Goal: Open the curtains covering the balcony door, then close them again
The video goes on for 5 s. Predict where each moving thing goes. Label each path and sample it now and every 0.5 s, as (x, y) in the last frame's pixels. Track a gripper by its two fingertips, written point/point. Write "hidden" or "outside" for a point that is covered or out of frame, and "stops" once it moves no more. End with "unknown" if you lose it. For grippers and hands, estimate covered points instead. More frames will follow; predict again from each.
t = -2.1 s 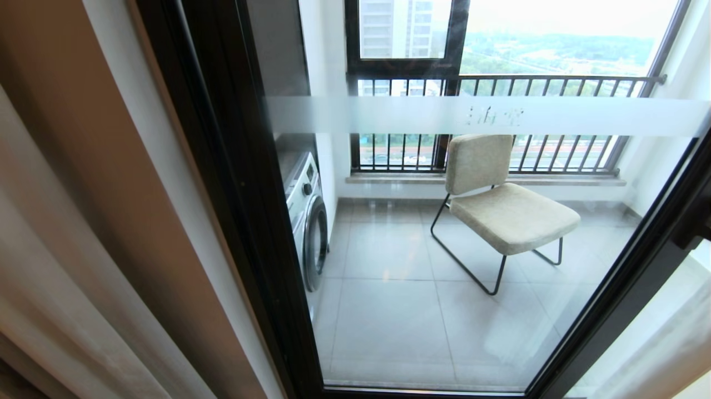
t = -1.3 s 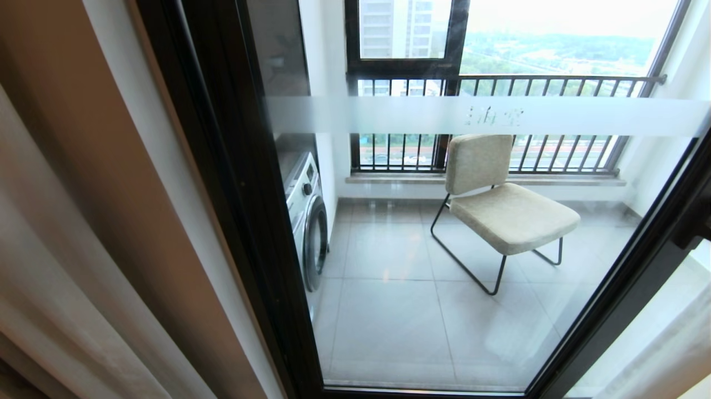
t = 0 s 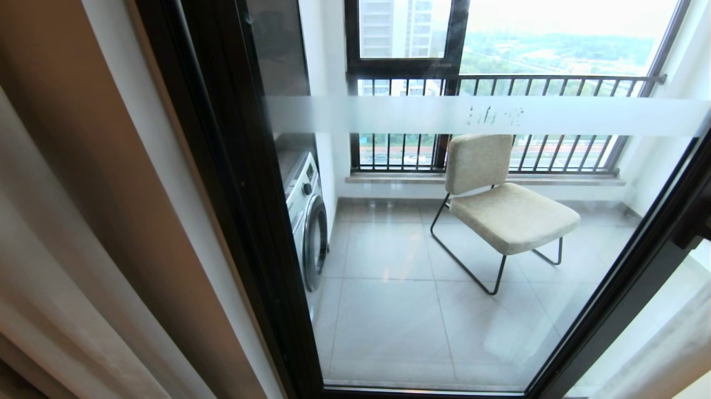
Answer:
sheer white curtain: (61, 299) (61, 299) (65, 293) (65, 294) (62, 302) (60, 304) (62, 301) (64, 299) (67, 288) (74, 263) (84, 249)

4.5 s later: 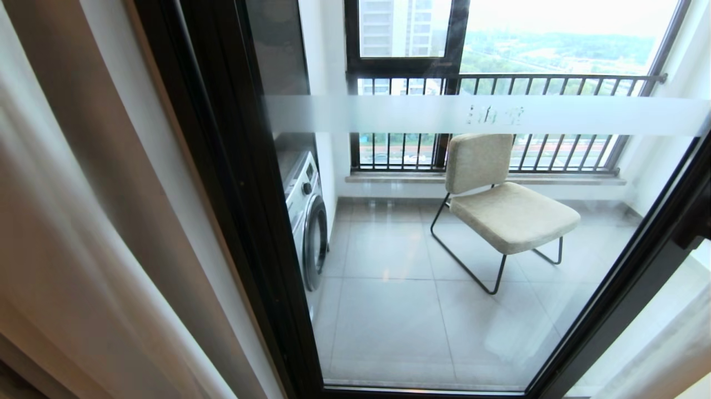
sheer white curtain: (73, 264) (83, 250) (93, 237) (103, 228) (106, 227) (103, 224) (108, 224) (114, 224) stops
left gripper: outside outside (81, 3)/(73, 1) (106, 16)/(97, 11) (112, 18)/(103, 13) (117, 15)/(109, 11) (129, 14)/(120, 11) (138, 14)/(129, 11) stops

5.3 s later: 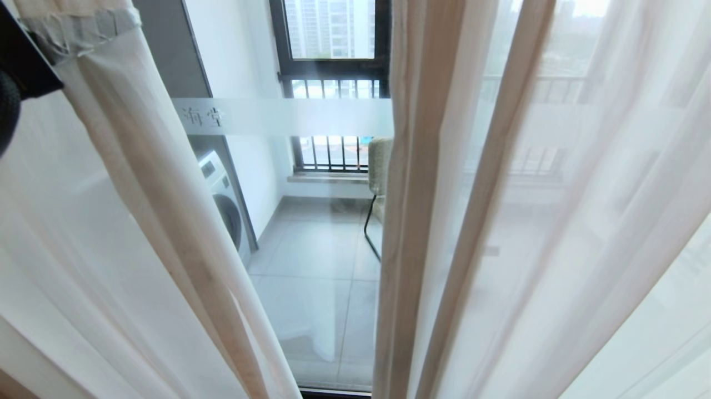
sheer white curtain: (119, 224) (119, 224) (107, 234) (99, 238) (94, 238) (76, 287) (79, 270) (114, 225) (169, 206) (227, 199) (272, 199)
left gripper: (139, 18)/(130, 14) (133, 19)/(124, 15) (99, 23)/(91, 19) (84, 23)/(76, 19) (83, 20)/(74, 16) outside outside outside outside outside outside

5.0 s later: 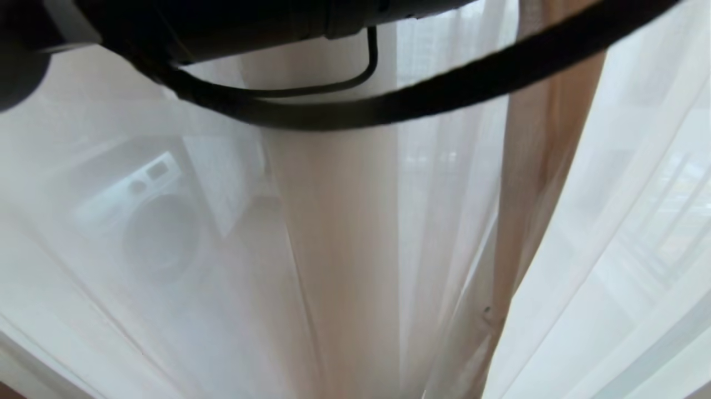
sheer white curtain: (272, 199) (269, 199) (210, 206) (163, 212) (144, 220) (122, 234) (100, 248) (88, 255) stops
left gripper: outside outside outside (294, 15)/(283, 13) (276, 47)/(267, 40) outside outside outside outside outside outside

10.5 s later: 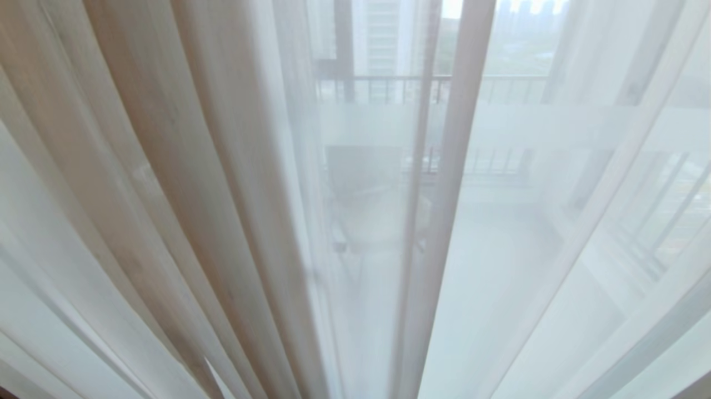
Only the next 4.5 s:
sheer white curtain: (80, 264) (63, 298) (47, 333) (31, 363) (22, 374) (17, 380) (16, 381) (25, 371) (40, 355) (40, 355)

